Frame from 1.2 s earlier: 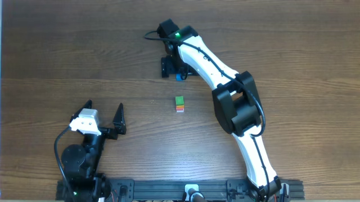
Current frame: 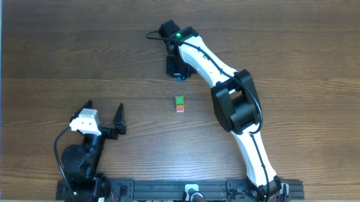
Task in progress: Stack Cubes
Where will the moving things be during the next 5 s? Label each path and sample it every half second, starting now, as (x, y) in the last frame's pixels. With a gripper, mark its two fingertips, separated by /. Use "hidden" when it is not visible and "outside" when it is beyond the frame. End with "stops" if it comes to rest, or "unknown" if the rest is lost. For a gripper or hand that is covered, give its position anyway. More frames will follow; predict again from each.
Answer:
blue cube: (181, 77) (180, 82) (179, 86) (178, 91) (178, 95) (179, 97) stops
right gripper: (176, 76)/(185, 76) (175, 81)/(185, 81) (174, 87)/(184, 86) (173, 92)/(183, 91) (173, 96)/(183, 95) (174, 98)/(184, 97) (174, 98)/(184, 98) (174, 98)/(184, 98) (167, 98)/(190, 97) (185, 78)/(216, 76) (230, 61)/(260, 60)

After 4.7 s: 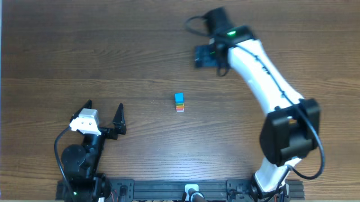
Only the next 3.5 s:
right gripper: (200, 64)/(231, 63) (250, 58)/(280, 59) (250, 70)/(282, 71) (250, 82)/(284, 82) (251, 94)/(286, 94) (249, 98)/(282, 98) (247, 100)/(279, 100) (247, 100)/(279, 100)

